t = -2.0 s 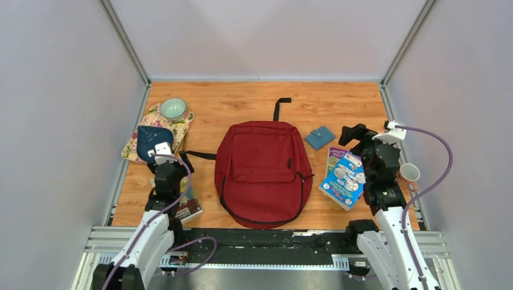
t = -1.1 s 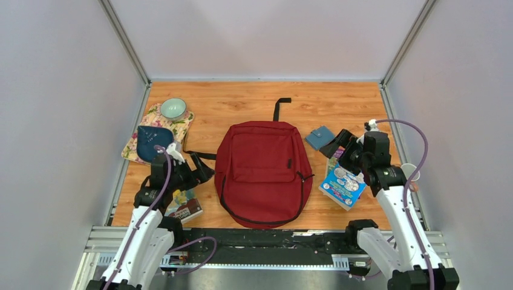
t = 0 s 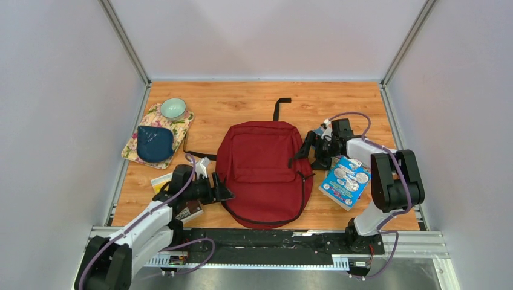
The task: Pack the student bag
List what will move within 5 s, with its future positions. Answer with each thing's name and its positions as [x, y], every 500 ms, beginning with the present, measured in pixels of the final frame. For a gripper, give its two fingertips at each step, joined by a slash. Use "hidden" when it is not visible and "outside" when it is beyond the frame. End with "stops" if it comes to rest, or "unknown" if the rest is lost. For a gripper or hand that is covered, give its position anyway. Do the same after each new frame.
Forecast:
red backpack: [263, 174] [263, 165] [264, 152] [272, 142] [284, 140] [284, 143] [278, 147] [276, 150] [273, 151] [267, 148] [261, 145]
robot's left gripper: [224, 199]/[234, 196] [230, 168]/[230, 168] [220, 144]/[235, 144] [209, 150]/[226, 148] [249, 158]/[264, 159] [267, 168]/[280, 165] [271, 178]/[282, 174] [279, 183]/[280, 182] [277, 183]/[277, 183] [255, 185]/[255, 185] [244, 191]/[244, 191]
robot's right gripper: [294, 158]/[308, 167] [290, 166]/[296, 169] [291, 162]/[291, 162] [299, 144]/[299, 144] [298, 149]/[298, 149] [295, 163]/[295, 163] [290, 170]/[290, 170] [289, 173]/[289, 173] [291, 175]/[291, 175] [294, 165]/[294, 165] [286, 152]/[286, 152]

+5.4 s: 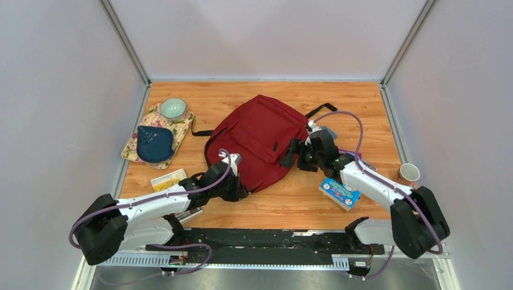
robot's right gripper: [281, 162]/[297, 165] [281, 176]/[294, 184] [271, 178]/[280, 185] [271, 177]/[271, 177] [272, 181]/[272, 181] stops

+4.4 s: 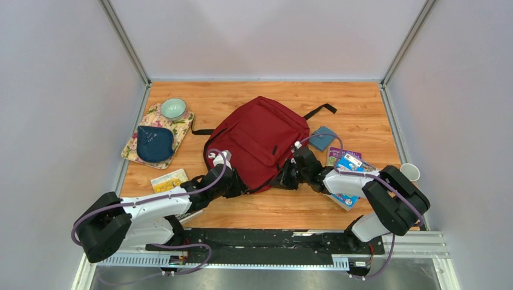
robot's left gripper: [245, 187]/[247, 186] [246, 189]/[246, 189] [247, 188]/[247, 188] [238, 188]/[238, 188] [244, 194]/[244, 194] [256, 191]/[256, 191] [265, 188]/[265, 188] [250, 187]/[250, 187] [243, 189]/[243, 189] [259, 185]/[259, 185] [265, 186]/[265, 186]
robot's right gripper: [270, 185]/[270, 185] [270, 185]/[270, 185] [275, 178]/[275, 178] [286, 164]/[286, 164] [287, 154]/[299, 159] [280, 177]/[291, 184] [274, 175]/[279, 178] [285, 167]/[285, 167] [286, 164]/[296, 173] [281, 181]/[292, 191] [278, 178]/[285, 188]

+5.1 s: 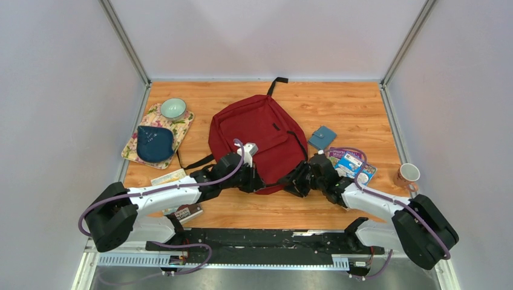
robot's left gripper: [265, 185]/[265, 185] [256, 182]/[256, 182] [231, 170]/[231, 170] [227, 165]/[227, 165] [211, 163]/[228, 164] [232, 159]/[247, 160] [300, 151]/[313, 157] [317, 175]/[329, 181] [320, 184]/[331, 187] [328, 186]/[328, 186] [323, 179]/[323, 179]
robot's right gripper: [278, 181]/[283, 187] [279, 179]/[279, 179] [283, 182]/[283, 182] [281, 184]/[281, 184] [268, 180]/[281, 184] [319, 162]/[336, 175] [355, 171]/[370, 191] [354, 175]/[367, 196] [348, 179]/[361, 199] [346, 178]/[359, 198] [352, 160]/[367, 180]

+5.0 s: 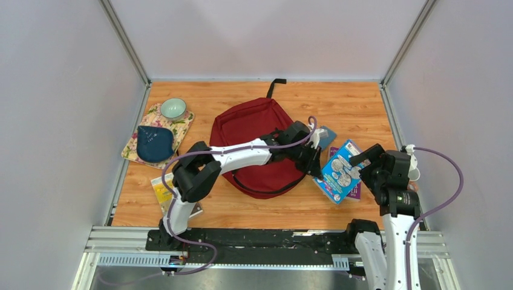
blue paperback book: [343, 172] [309, 142] [302, 141] [301, 128] [301, 127] [301, 126] [301, 126] [301, 126] [301, 131] [297, 139] [294, 142]
robot's left gripper: [321, 177]/[321, 177] [286, 158]/[287, 158] [280, 158]/[281, 158] [282, 150]/[284, 150] [284, 148]/[285, 148] [283, 147]/[284, 148] [283, 148]/[284, 148] [284, 148]/[285, 148] [281, 151]/[282, 151] [273, 145]/[280, 148] [268, 141]/[275, 144]
robot's right gripper: [351, 159]/[366, 178] [325, 147]/[334, 159] [302, 152]/[311, 160] [298, 149]/[303, 156] [298, 145]/[299, 151] [298, 143]/[300, 150] [300, 143]/[302, 149] [300, 142]/[301, 147] [301, 146]/[301, 147] [299, 153]/[300, 154] [299, 156]/[299, 156]

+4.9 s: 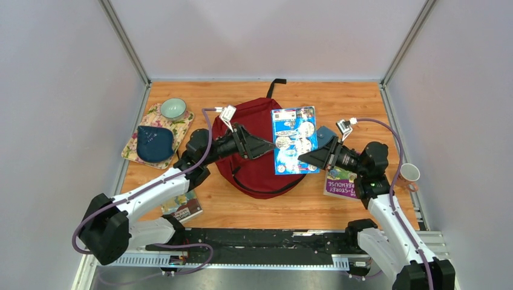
blue paperback book: [295, 140] [284, 151] [272, 154] [252, 143] [254, 142] [257, 141] [272, 144] [326, 138] [345, 143] stops
robot's left gripper: [268, 141]/[275, 144] [279, 144]/[281, 145] [269, 147]/[270, 147] [247, 138]/[248, 138] [250, 135]/[250, 134] [253, 137]/[253, 136] [259, 147]/[261, 144] [268, 156]/[281, 160] [286, 172]/[297, 183] [287, 182]/[294, 191] [289, 184]/[289, 185]
robot's right gripper: [298, 156]/[299, 156] [291, 166]/[291, 165] [291, 155]/[301, 155] [287, 168]/[293, 173] [272, 162]/[276, 168] [269, 153]/[270, 156] [277, 156]/[278, 157] [327, 153]/[331, 154] [343, 157]/[347, 159] stops

